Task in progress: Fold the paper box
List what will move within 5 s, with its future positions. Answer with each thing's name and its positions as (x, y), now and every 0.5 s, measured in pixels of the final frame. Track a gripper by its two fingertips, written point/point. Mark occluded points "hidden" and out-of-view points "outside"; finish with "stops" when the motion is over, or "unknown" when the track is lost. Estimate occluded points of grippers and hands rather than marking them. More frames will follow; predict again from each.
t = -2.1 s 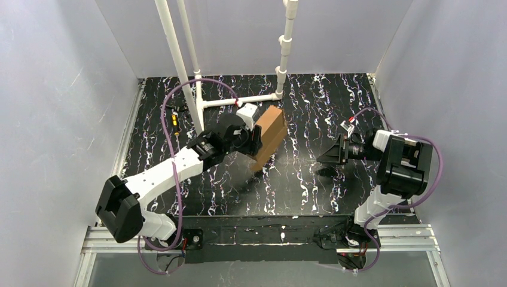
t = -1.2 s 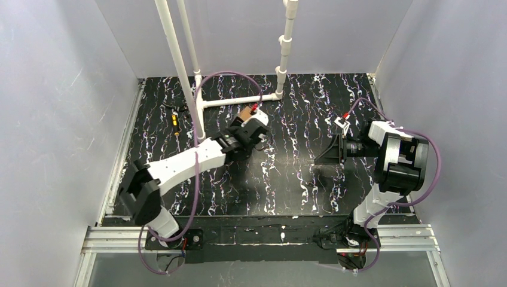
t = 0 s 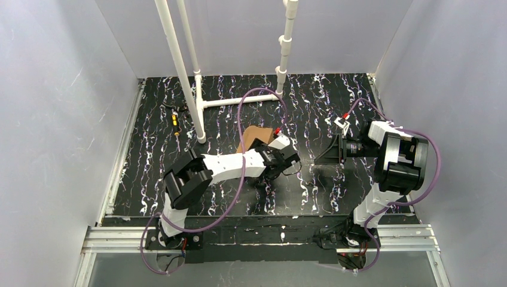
brown cardboard box: (255, 147) (256, 151) (256, 151) (257, 152) (279, 158) (287, 161) (284, 161) stops
robot's left gripper: (248, 157)/(265, 169) (249, 153)/(269, 164) (231, 157)/(236, 157) (242, 159)/(244, 159) (276, 173)/(277, 173) (263, 171)/(272, 173) (233, 166)/(249, 165) (239, 164)/(249, 162) (246, 154)/(258, 152) (251, 151)/(256, 149) (254, 155)/(254, 155)
robot's right gripper: (315, 162)/(314, 161) (315, 159)/(315, 157) (296, 144)/(307, 130) (295, 147)/(304, 139) (296, 145)/(306, 137) (296, 153)/(305, 141) (272, 151)/(277, 140) (275, 151)/(276, 148) stops

